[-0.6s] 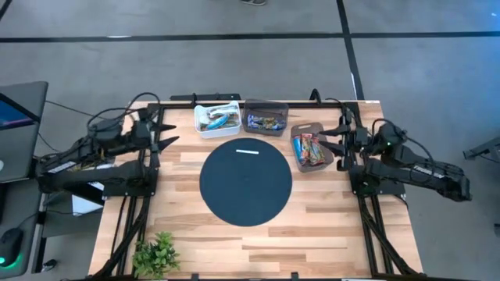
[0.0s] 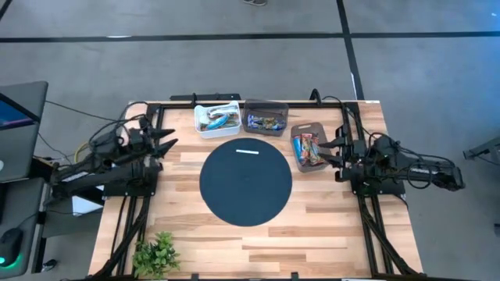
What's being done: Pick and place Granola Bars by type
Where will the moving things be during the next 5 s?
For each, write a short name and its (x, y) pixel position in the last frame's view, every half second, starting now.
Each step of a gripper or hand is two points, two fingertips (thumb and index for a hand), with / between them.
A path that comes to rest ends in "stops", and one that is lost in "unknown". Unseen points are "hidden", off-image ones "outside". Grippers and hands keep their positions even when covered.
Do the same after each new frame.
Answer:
robot's left gripper: (175, 130)/(177, 138) (186, 139)/(187, 147) (190, 145)/(191, 154) (191, 148)/(192, 157) (192, 148)/(193, 157) (193, 149)/(195, 158) stops
robot's right gripper: (318, 152)/(318, 145) (315, 162)/(315, 154) (316, 164)/(316, 156) (314, 160)/(315, 152) (314, 154)/(316, 147) (313, 160)/(313, 152) (313, 160)/(313, 153) (312, 164)/(312, 156) stops

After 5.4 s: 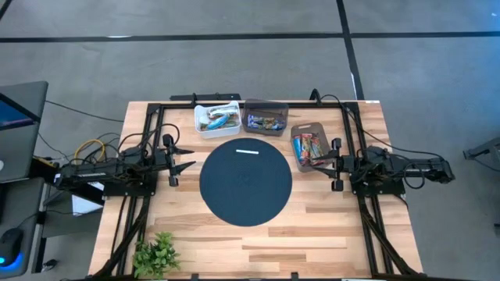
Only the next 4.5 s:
human hand: outside outside outside outside outside (0, 277)/(2, 264) (0, 254)/(4, 240) (0, 249)/(8, 236) stops

